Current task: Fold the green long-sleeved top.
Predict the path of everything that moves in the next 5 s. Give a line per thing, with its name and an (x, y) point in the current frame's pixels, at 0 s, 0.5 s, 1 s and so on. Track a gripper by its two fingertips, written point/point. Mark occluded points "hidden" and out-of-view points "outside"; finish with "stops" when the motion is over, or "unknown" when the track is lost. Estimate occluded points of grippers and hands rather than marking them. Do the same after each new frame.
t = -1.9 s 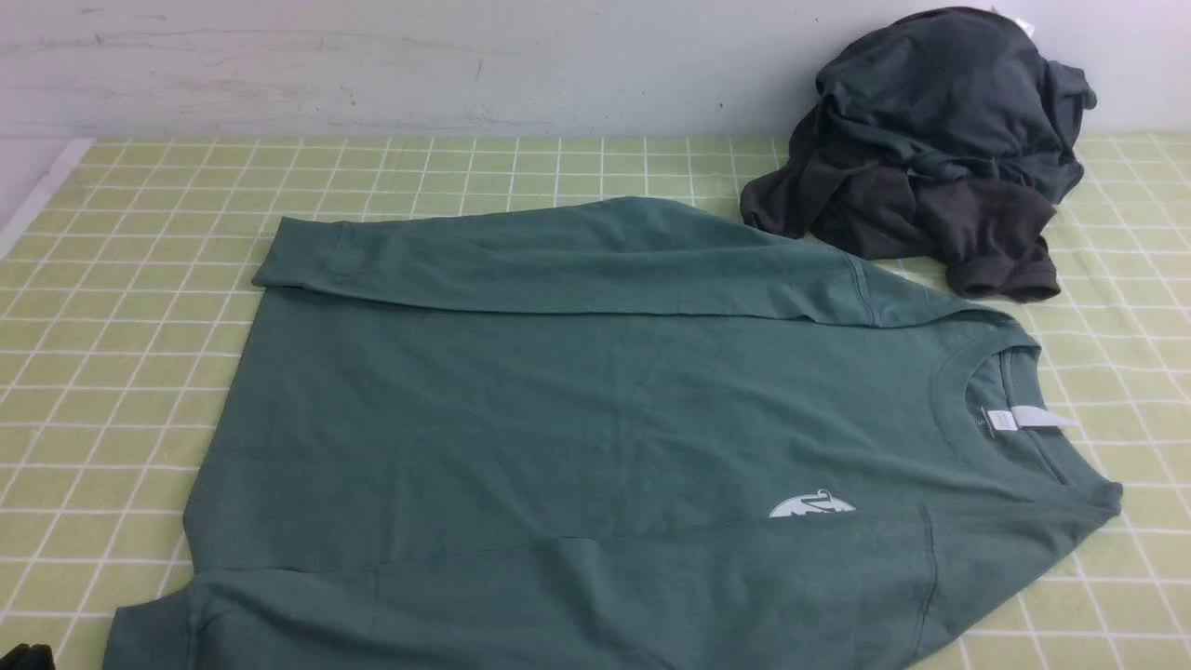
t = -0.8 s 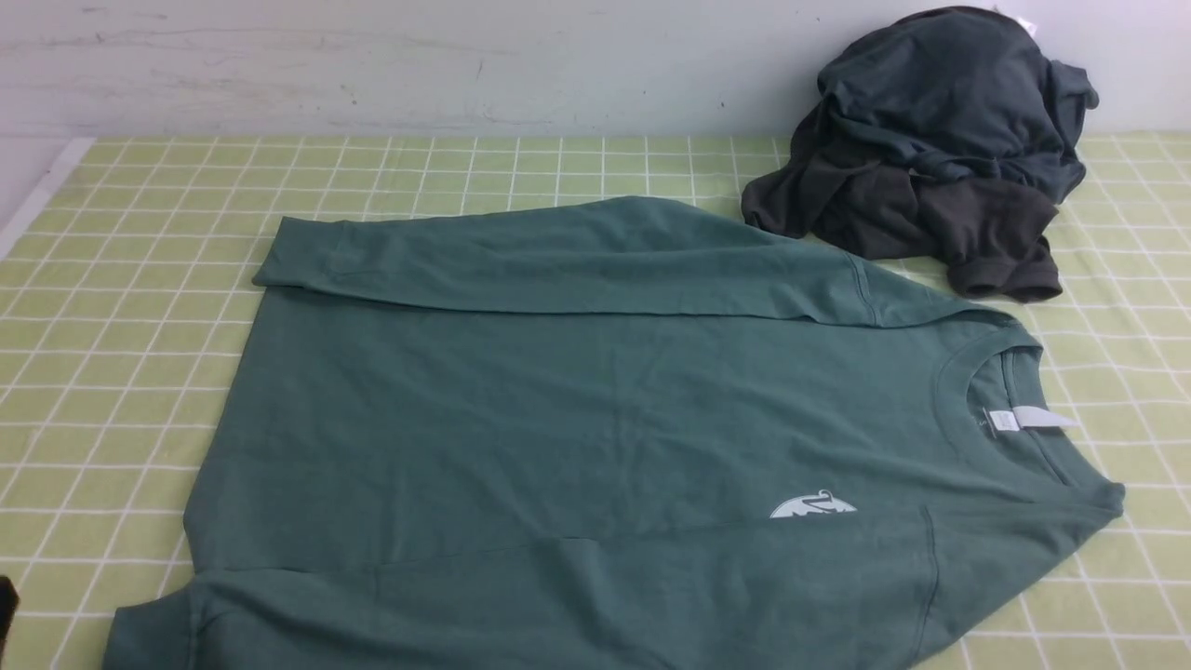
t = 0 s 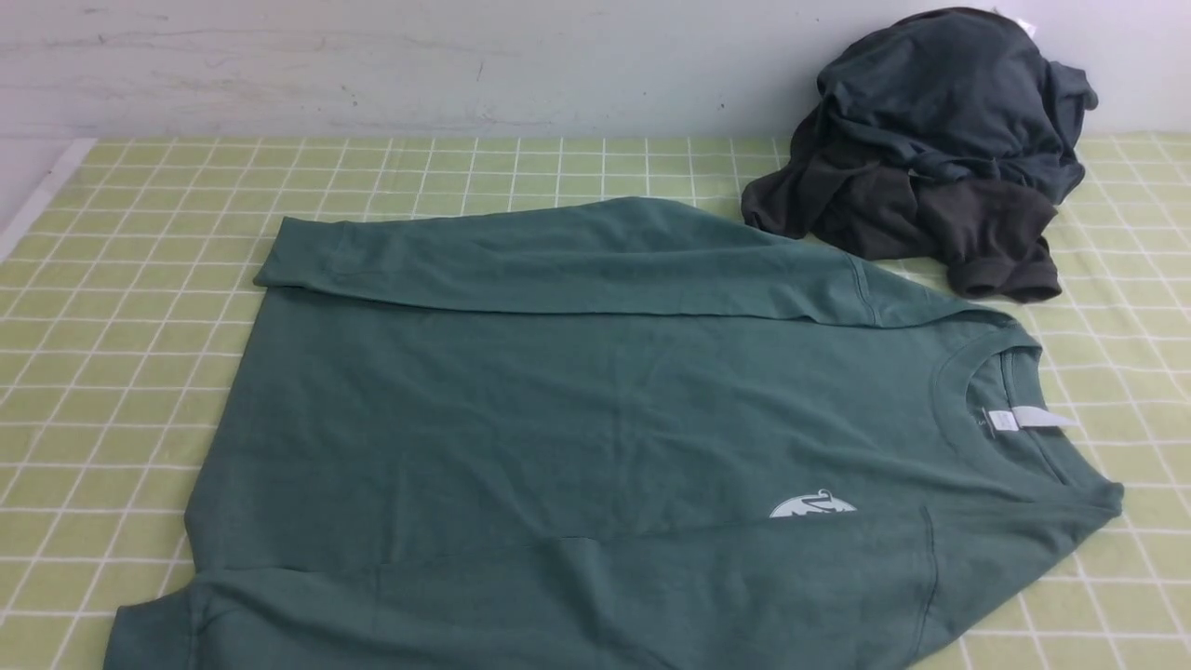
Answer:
robot's left gripper: outside (178, 589)/(178, 589) (89, 628)/(152, 611) (142, 618)/(147, 616) (247, 229)/(249, 229) (273, 306)/(274, 306) (254, 302)/(256, 302) (255, 319)/(257, 320) (262, 307)/(263, 307) (283, 295)/(290, 296) (243, 255)/(300, 250)
robot's right gripper: outside (1089, 657)/(1089, 657) (952, 639)/(952, 639) (944, 646)/(944, 646) (947, 638)/(947, 638) (947, 638)/(947, 638) (939, 497)/(951, 494) (903, 538)/(946, 533) (970, 470)/(971, 470) (994, 473)/(996, 473) (976, 479)/(1016, 471)

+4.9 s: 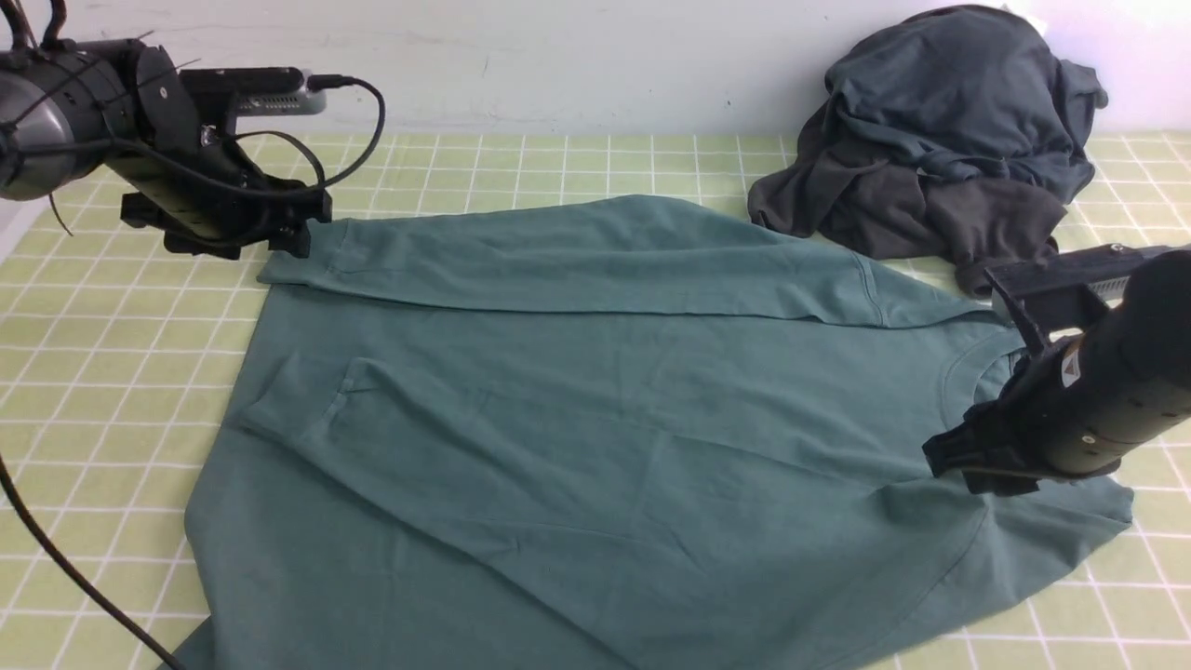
robot's left gripper: (248, 247)/(305, 246) (284, 270)/(298, 266) (276, 238)/(278, 238) (210, 397)/(211, 397) (154, 422)/(209, 450) (104, 660)/outside outside outside outside outside (48, 668)/outside
robot's right gripper: (976, 477)/(1014, 469) (960, 465)/(1000, 457) (958, 463)/(997, 453) (975, 446)/(1016, 436) (944, 493)/(981, 481) (878, 504)/(908, 491) (868, 503)/(898, 490) (870, 522)/(899, 509) (864, 512)/(892, 497) (863, 498)/(891, 484) (795, 462)/(805, 424)

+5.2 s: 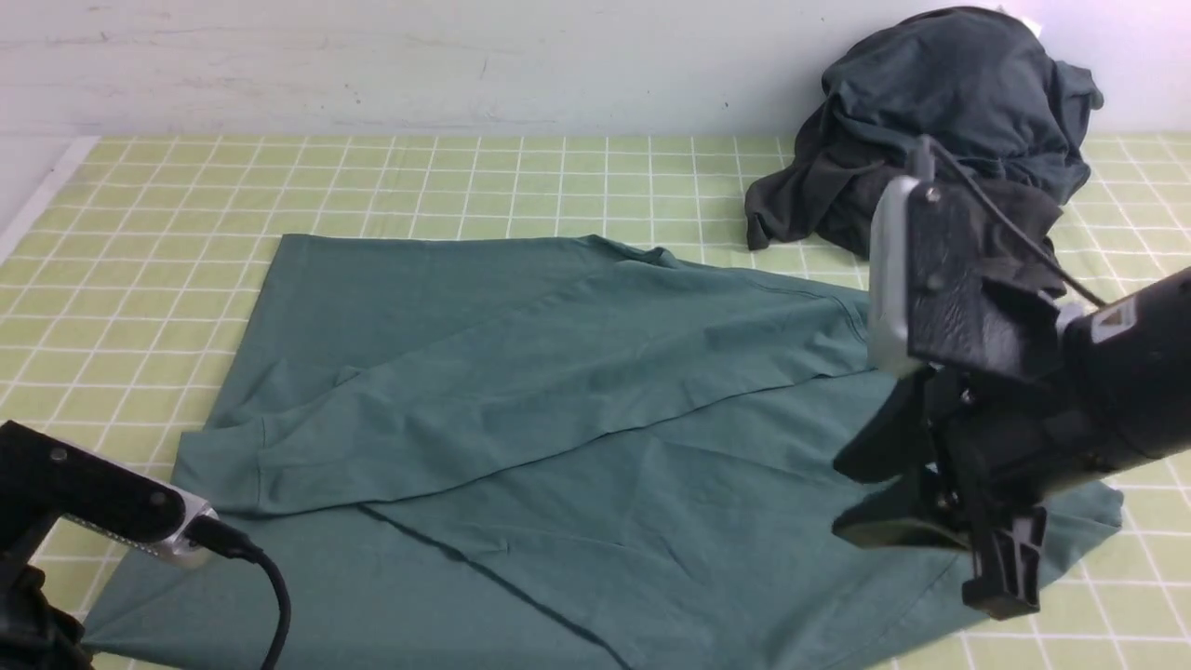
green long-sleeved top: (592, 463) (592, 463) (592, 463) (592, 463) (595, 440) (595, 387) (596, 345) (610, 325) (618, 318) stops
robot's left gripper: outside (92, 668)/(94, 668) (97, 666)/(99, 667) (115, 656)/(117, 657) (108, 636)/(110, 636) (94, 358)/(96, 358) (262, 146)/(264, 146) (297, 206)/(305, 206) (214, 187)/(273, 194) (480, 282)/(491, 281) (371, 218)/(380, 220)
robot's right gripper: (839, 517)/(842, 466) (993, 625)/(978, 562) (977, 629)/(970, 601) (961, 631)/(955, 576) (965, 581)/(965, 577) (950, 413)/(951, 410) (885, 264)/(886, 262) (841, 244)/(849, 236) (868, 236)/(898, 215) (836, 352)/(836, 352) (1000, 314)/(1000, 314)

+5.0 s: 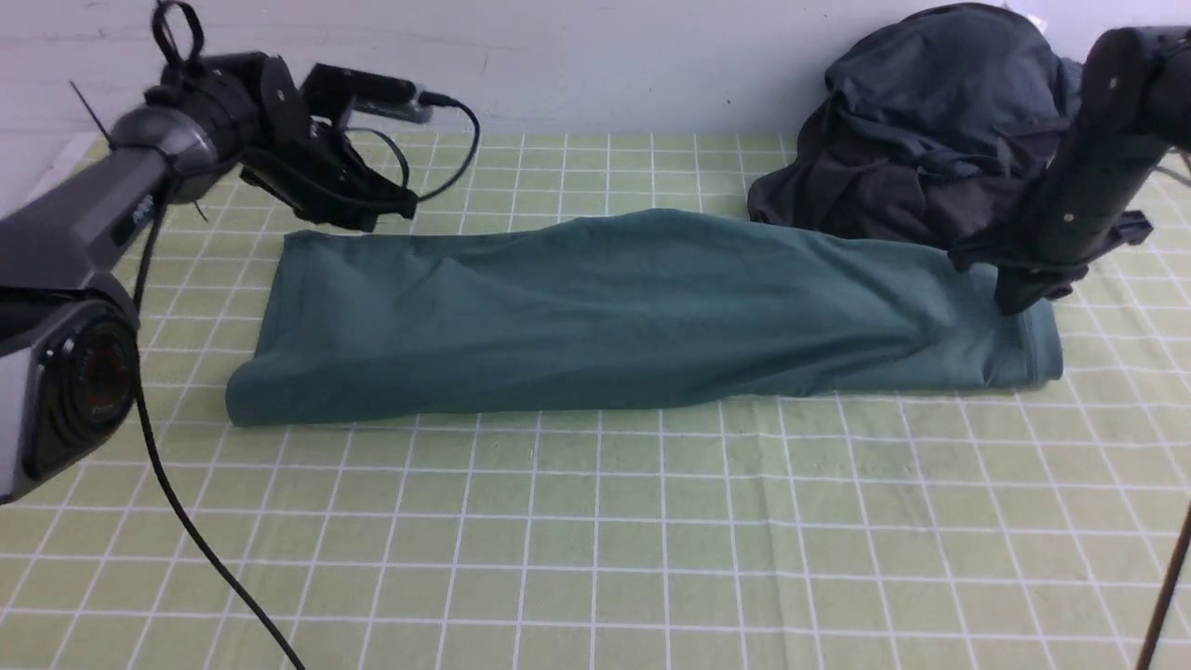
green long-sleeved top: (625, 318) (625, 318) (625, 318) (707, 298) (602, 310) (551, 325) stops
robot's left gripper: (371, 218)/(380, 220) (299, 206)/(309, 209) (176, 191)/(190, 196) (8, 452)/(27, 456) (70, 501)/(88, 503) (76, 500)/(94, 502) (86, 485)/(104, 486) (90, 447)/(108, 454) (18, 474)/(39, 482) stops
robot's right gripper: (1000, 314)/(1000, 314) (1015, 290)/(1060, 287) (989, 363)/(1030, 364) (1107, 165)/(1111, 165) (642, 146)/(645, 145) (380, 252)/(399, 244) (418, 243)/(444, 233) (367, 257)/(368, 257) outside (1105, 215)/(1105, 214) (1078, 546)/(1078, 545)

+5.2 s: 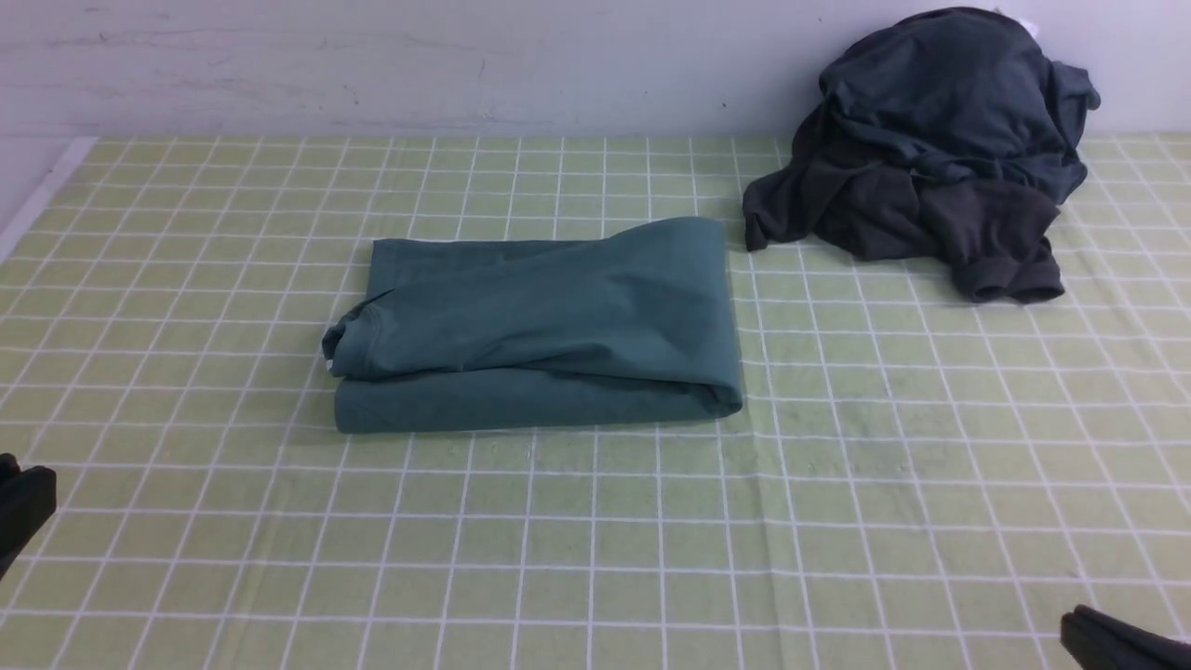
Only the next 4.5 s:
robot's left gripper: (22, 482)/(43, 491) (22, 482)/(43, 491) (22, 482)/(43, 491) (23, 482)/(43, 491) (80, 637)/(98, 643) (54, 651)/(65, 652) outside stops
robot's right gripper: (1075, 616)/(1075, 616) outside outside stops

